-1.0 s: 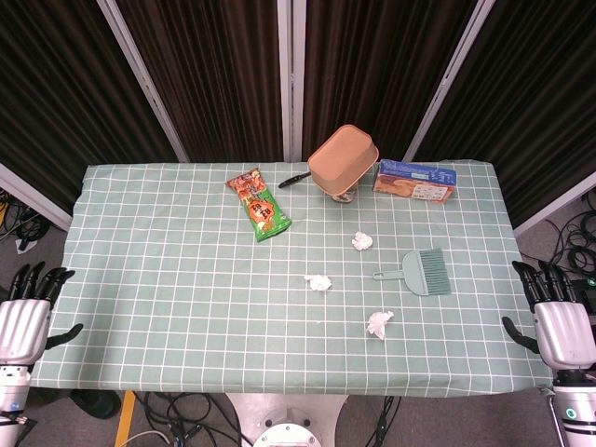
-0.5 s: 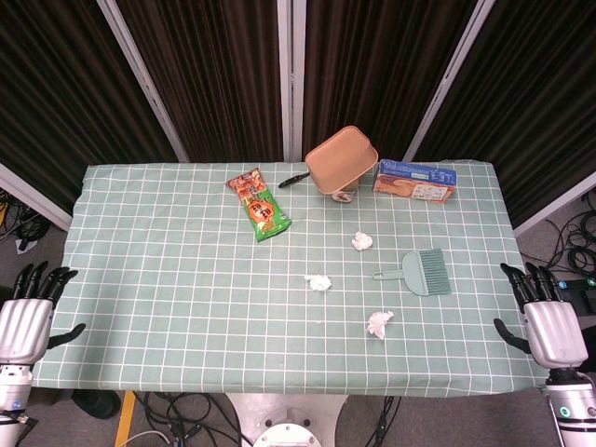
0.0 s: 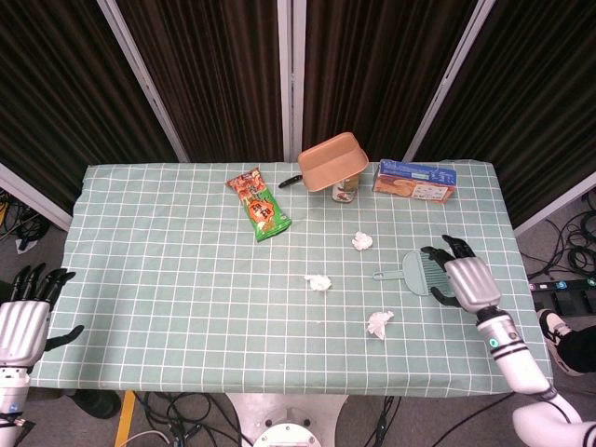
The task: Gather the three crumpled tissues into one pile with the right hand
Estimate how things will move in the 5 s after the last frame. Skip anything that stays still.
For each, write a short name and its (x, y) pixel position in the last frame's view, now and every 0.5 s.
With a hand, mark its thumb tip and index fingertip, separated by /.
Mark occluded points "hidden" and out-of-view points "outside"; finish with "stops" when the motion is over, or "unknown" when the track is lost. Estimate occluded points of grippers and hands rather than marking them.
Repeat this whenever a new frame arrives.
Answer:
teal hand brush: (420, 273) (420, 273) (420, 273) (420, 273) (411, 260) (388, 232) (353, 235) (341, 251) (325, 275) (346, 271) (407, 309)
crumpled white tissue: (362, 241) (362, 241) (362, 241) (362, 241) (362, 241) (362, 241) hidden hidden hidden (321, 276) (321, 276)
crumpled white tissue: (319, 282) (319, 282) (319, 282) (319, 282) (319, 282) (319, 282) (319, 282) (319, 282) (305, 289) stops
right robot hand: (433, 290)/(423, 250) (397, 281)/(389, 255) (391, 282)/(382, 262) (390, 282)/(383, 268) (383, 268)/(376, 255) (366, 237)/(358, 223) (333, 240)/(326, 226) (322, 251)/(317, 238) (313, 274)/(307, 260) (338, 276)/(333, 260) (399, 307)/(399, 291)

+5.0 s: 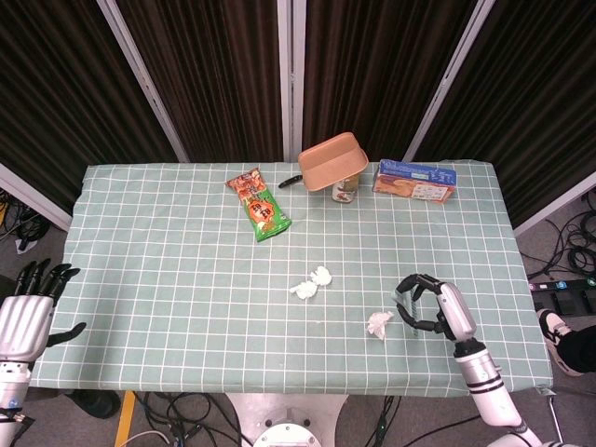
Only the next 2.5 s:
teal hand brush: (407, 309) (385, 323) (355, 301) (328, 285) (369, 264) (417, 278)
crumpled white tissue: (379, 324) (374, 325) (349, 307) hidden (330, 291) (330, 291)
right robot hand: (399, 307)/(399, 291) (375, 315)/(376, 300) (341, 292)/(342, 277) (312, 281)/(314, 265) (349, 265)/(348, 249) (397, 284)/(391, 268)

